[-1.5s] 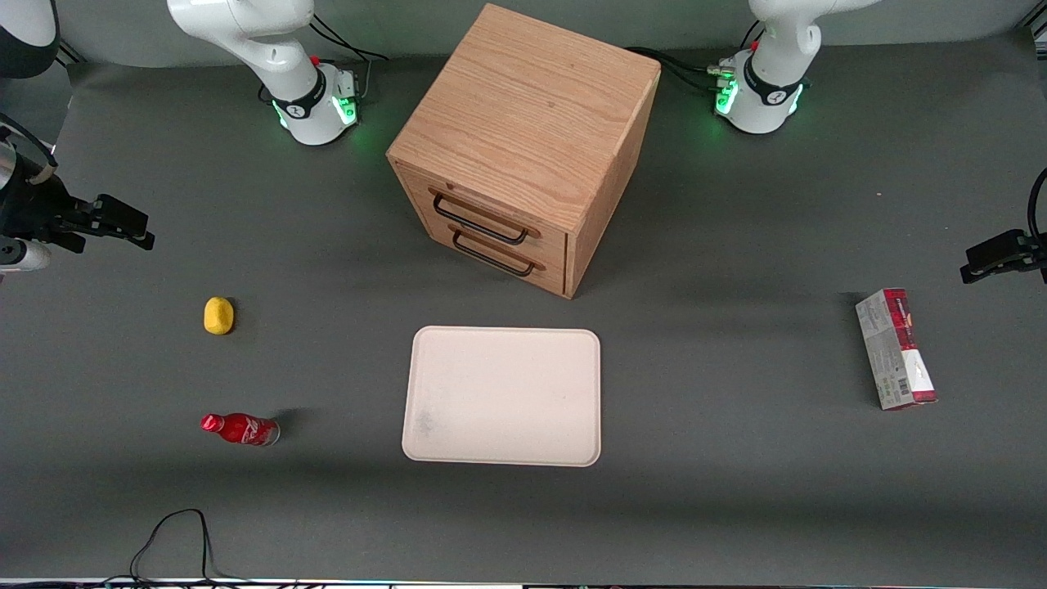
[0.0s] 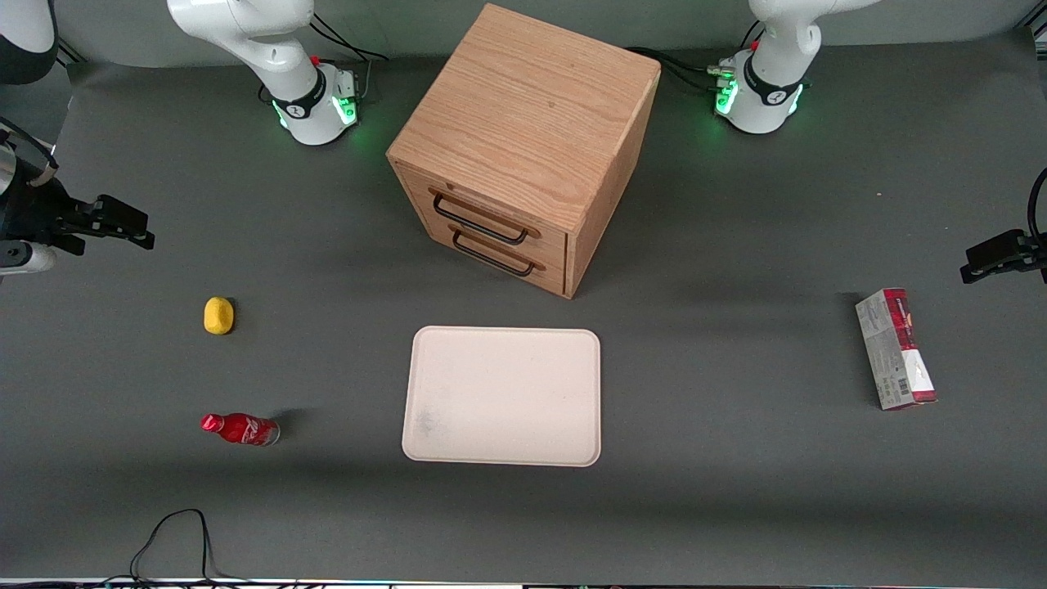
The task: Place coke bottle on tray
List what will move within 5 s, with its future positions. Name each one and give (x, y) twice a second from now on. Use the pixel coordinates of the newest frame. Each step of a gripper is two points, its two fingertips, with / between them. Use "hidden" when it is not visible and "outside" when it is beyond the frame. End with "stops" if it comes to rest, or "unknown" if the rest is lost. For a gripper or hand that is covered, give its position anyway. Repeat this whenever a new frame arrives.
red coke bottle: (244, 429) (244, 429) (244, 429) (244, 429) (244, 429) (244, 429) (244, 429) (244, 429) (238, 426) (202, 406) (149, 346)
gripper: (87, 250)/(150, 244) (43, 307)/(111, 299) (78, 390)/(143, 378) (114, 406)/(174, 394) (170, 437)/(222, 426) (199, 439)/(247, 430) (192, 438)/(241, 428) (209, 433)/(235, 427) (212, 432)/(228, 429) (165, 408)/(183, 404) (88, 333)/(110, 329)

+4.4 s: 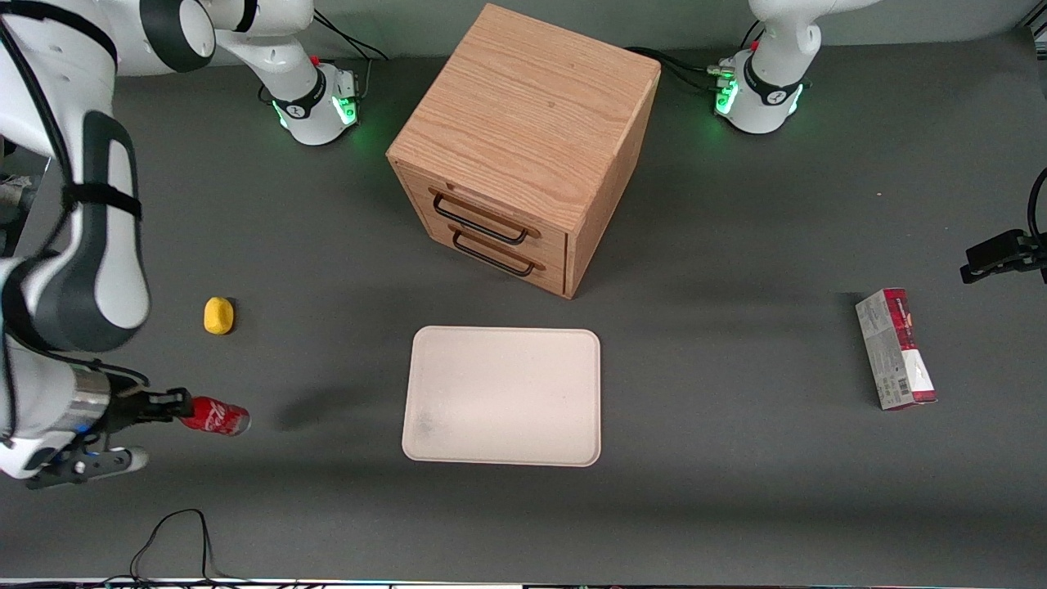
red coke bottle: (211, 416) (152, 352) (161, 329) (314, 329) (378, 348) (402, 375) (424, 402) stops
gripper: (175, 416)/(193, 412) (99, 345)/(120, 341) (110, 320)/(132, 314) (274, 312)/(297, 307) (348, 333)/(369, 328) (388, 386)/(406, 383) (404, 399)/(421, 396) (393, 402)/(431, 396) (358, 378)/(413, 369) (266, 279)/(334, 270) (139, 265)/(204, 260)

